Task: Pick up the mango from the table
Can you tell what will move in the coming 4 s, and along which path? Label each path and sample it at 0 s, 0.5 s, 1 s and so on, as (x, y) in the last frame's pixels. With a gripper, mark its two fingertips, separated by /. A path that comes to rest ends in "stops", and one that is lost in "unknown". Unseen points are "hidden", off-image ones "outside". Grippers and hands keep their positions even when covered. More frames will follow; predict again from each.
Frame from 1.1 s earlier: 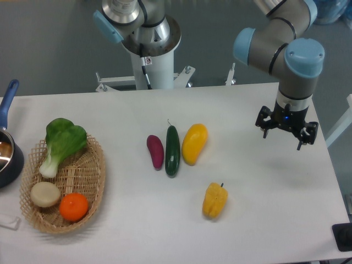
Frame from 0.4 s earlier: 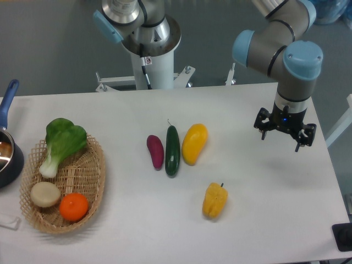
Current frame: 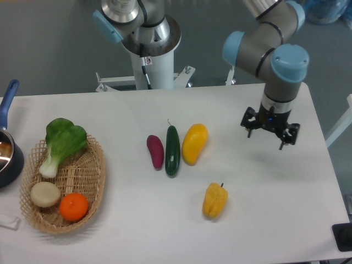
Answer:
yellow mango: (195, 144) (195, 144) (195, 144) (195, 144) (195, 144) (195, 144) (204, 147) (243, 149) (265, 150)
gripper: (280, 147)/(251, 136) (236, 148)/(209, 137) (209, 149)/(184, 137) (203, 143)/(178, 131) (207, 141)/(182, 130) (206, 143)/(182, 132) (206, 143)/(205, 142) (248, 142)/(246, 142) (275, 149)/(274, 148)

